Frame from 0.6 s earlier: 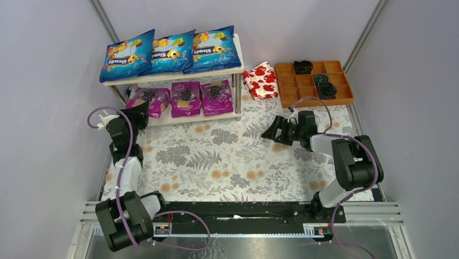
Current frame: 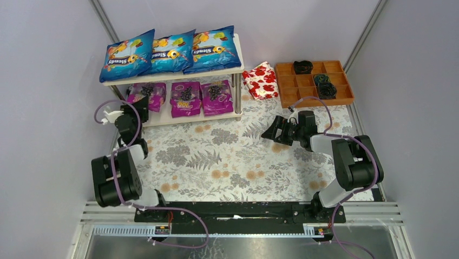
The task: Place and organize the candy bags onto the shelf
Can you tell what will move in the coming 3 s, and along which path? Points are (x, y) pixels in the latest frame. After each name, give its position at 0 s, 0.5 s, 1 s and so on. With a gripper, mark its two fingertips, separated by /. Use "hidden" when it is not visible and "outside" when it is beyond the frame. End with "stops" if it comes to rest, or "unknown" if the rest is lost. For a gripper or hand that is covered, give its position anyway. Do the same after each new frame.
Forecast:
robot's left gripper: (146, 99)/(146, 97) (151, 104)/(150, 102) (154, 113)/(153, 104) (154, 123)/(154, 107) (190, 127)/(202, 118) (207, 114)/(219, 116) (196, 96)/(209, 107)
robot's right gripper: (262, 135)/(274, 139) (262, 135)/(274, 139) (262, 135)/(274, 139) (262, 135)/(274, 139) (263, 137)/(275, 140) (270, 135)/(284, 138) (292, 121)/(311, 119)

